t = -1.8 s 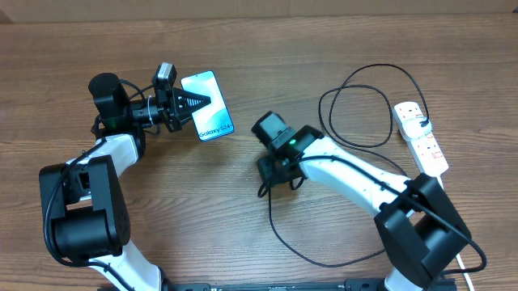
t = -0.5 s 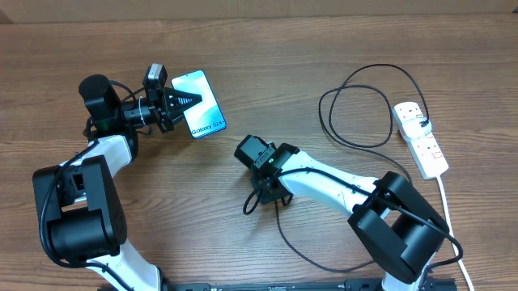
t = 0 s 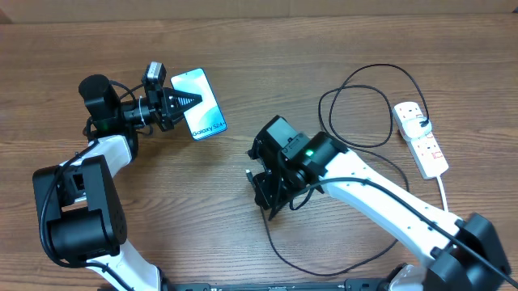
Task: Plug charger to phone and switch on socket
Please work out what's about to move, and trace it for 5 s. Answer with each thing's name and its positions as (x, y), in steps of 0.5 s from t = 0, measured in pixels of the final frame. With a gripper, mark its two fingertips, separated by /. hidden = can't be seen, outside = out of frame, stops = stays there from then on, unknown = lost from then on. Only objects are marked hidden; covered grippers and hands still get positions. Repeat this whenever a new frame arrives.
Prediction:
Galaxy smartphone: (199, 103) (217, 107) (215, 107) (215, 107) (216, 107) (217, 107) stops
black charger cable plug: (250, 176) (233, 167) (227, 156) (231, 148) (231, 146) (231, 145) (230, 144) (230, 144) (232, 148) stops
robot's left gripper: (201, 99)/(201, 99) (219, 103)/(219, 103) (219, 103)/(219, 103) (219, 103)/(219, 103) (219, 103)/(219, 102) (220, 102)/(219, 102) (221, 102)/(220, 101) (220, 101)/(220, 101) (220, 101)/(220, 101) (220, 101)/(220, 101) (225, 102)/(225, 102)
robot's right gripper: (259, 201)/(259, 201) (243, 193)/(243, 193) (236, 183)/(236, 183) (239, 174)/(239, 174) stops

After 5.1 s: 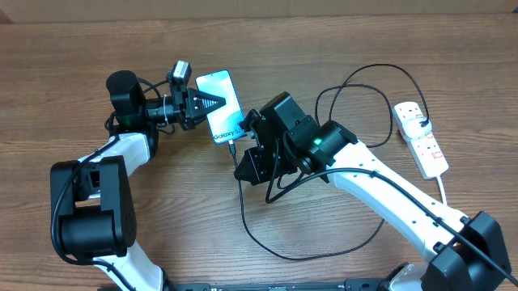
robot's right gripper: (239, 174)/(239, 174) (241, 175)/(241, 175) (242, 176)/(242, 176) (238, 170)/(238, 170) (236, 164)/(242, 162) (232, 157)/(248, 151) (224, 160)/(244, 152) (234, 161)/(246, 157) (233, 152)/(234, 152) (232, 145)/(233, 145) (226, 169)/(243, 161)

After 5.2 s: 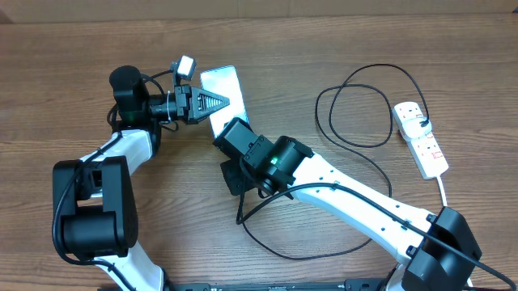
Galaxy smartphone: (225, 103) (224, 103) (223, 103) (221, 100) (227, 103) (267, 102) (243, 130) (231, 152) (234, 160) (234, 162) (235, 164)
black charger cable plug: hidden hidden hidden hidden hidden hidden hidden (230, 190) (232, 198) stops
robot's left gripper: (229, 102)/(229, 101) (229, 101)/(229, 101) (228, 102)/(228, 101) (227, 99)/(227, 99) (233, 102)/(233, 101) (275, 99)/(275, 99) (252, 136)/(252, 136) (232, 150)/(233, 150) (243, 163)/(243, 163) (239, 165)/(245, 163) (232, 164)/(242, 161)
robot's right gripper: (230, 178)/(246, 171) (235, 164)/(243, 161) (237, 156)/(237, 156) (235, 153)/(235, 153) (223, 158)/(243, 149) (276, 141)/(320, 130) (314, 118)/(361, 115) (300, 115)/(346, 112) stops

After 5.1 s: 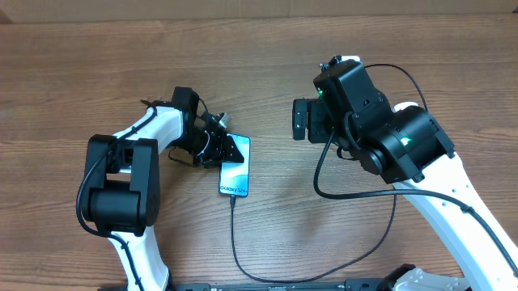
robot's left gripper: (231, 164)/(241, 161) (222, 164)/(234, 160) (211, 164)/(229, 159) (164, 139)/(203, 132) (113, 158)/(166, 147) (96, 196)/(152, 182) (92, 197)/(149, 183) (84, 209)/(141, 194) (68, 237)/(128, 221) (65, 244)/(125, 229) (65, 244)/(125, 229)
robot's right gripper: (298, 113)/(346, 111) (298, 113)/(346, 111) (298, 113)/(346, 110) (317, 115)/(325, 115) (399, 139)/(399, 139) (430, 141)/(430, 141) (428, 145)/(428, 145) (434, 146)/(434, 146) (428, 139)/(428, 139) (429, 144)/(429, 144) (432, 137)/(432, 137)

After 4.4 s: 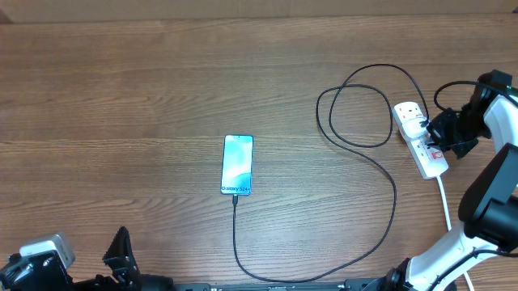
robot's left gripper: (65, 244)/(125, 229) (65, 244)/(125, 229) (65, 244)/(125, 229) (65, 245)/(125, 229) (65, 245)/(125, 230) (61, 251)/(121, 236) (52, 284)/(111, 270) outside/(99, 288) outside/(97, 288) outside/(98, 287) (67, 215)/(111, 190)
robot's right gripper: (428, 144)/(428, 144) (433, 136)/(433, 136) (432, 135)/(432, 135) (432, 135)/(432, 135) (427, 138)/(427, 138) (495, 77)/(495, 77) outside (512, 19)/(514, 19) (509, 138)/(511, 137) outside outside

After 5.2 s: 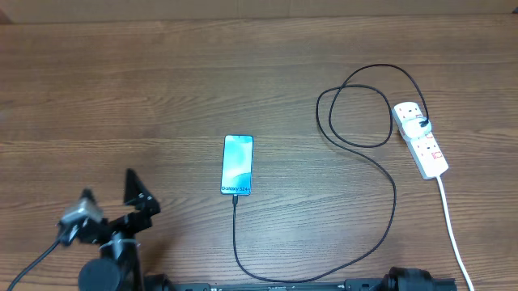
robot's left gripper: (93, 188)/(133, 169) (116, 180)/(151, 165) stops
robot's right gripper: outside outside outside (446, 161)/outside (388, 134)/(435, 131) (376, 144)/(417, 143) (373, 157)/(410, 158) (376, 162)/(413, 162) (376, 162)/(413, 162) (376, 162)/(413, 162) (377, 162)/(417, 161)

